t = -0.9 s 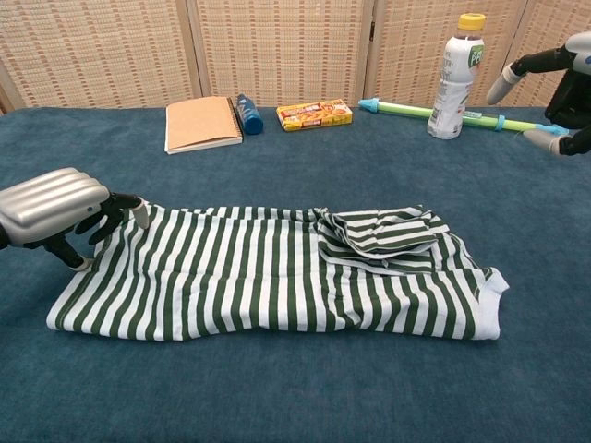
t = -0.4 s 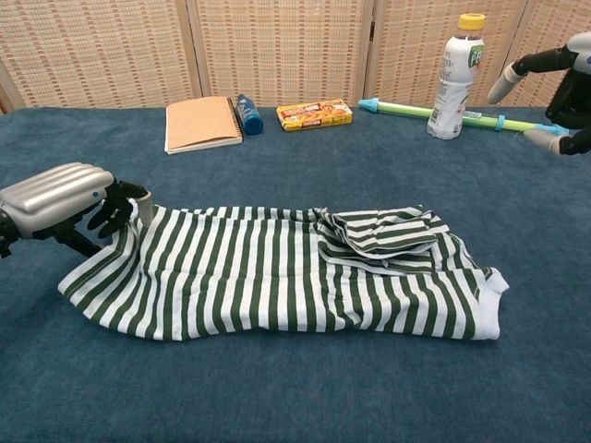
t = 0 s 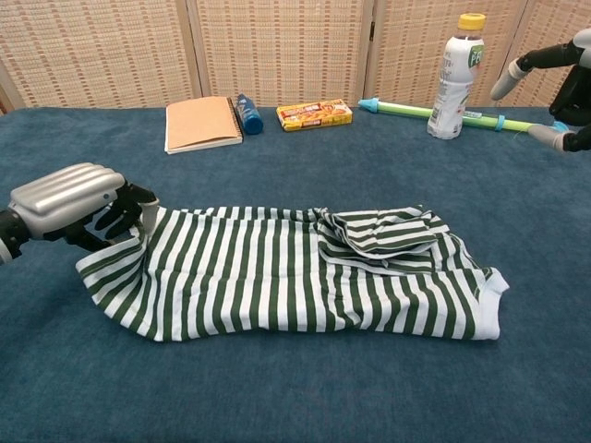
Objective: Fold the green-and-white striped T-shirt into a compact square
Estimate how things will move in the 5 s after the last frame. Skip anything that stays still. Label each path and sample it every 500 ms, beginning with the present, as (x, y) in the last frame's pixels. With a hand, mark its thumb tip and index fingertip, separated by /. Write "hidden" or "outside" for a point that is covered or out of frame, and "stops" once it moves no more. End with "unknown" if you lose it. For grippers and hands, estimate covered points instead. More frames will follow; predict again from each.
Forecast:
green-and-white striped T-shirt: (285, 273) (286, 273) (292, 270) (311, 263) (339, 264) (363, 263) (376, 262) (379, 265) (379, 269) stops
left robot hand: (128, 250)/(150, 231) (136, 248)/(152, 236) (155, 222)/(170, 212) (199, 186)/(218, 172) (290, 183)/(305, 171) (371, 183)/(385, 173) (425, 195)/(438, 186) (449, 217)/(460, 207) (454, 241)/(482, 176) (392, 213)/(425, 104) (264, 179)/(292, 75)
right robot hand: (529, 129)/(494, 98) (525, 127)/(490, 95) (535, 113)/(500, 80) (557, 96)/(520, 61) (578, 72)/(548, 36) (589, 55)/(572, 17) (589, 51)/(583, 12) outside outside outside outside

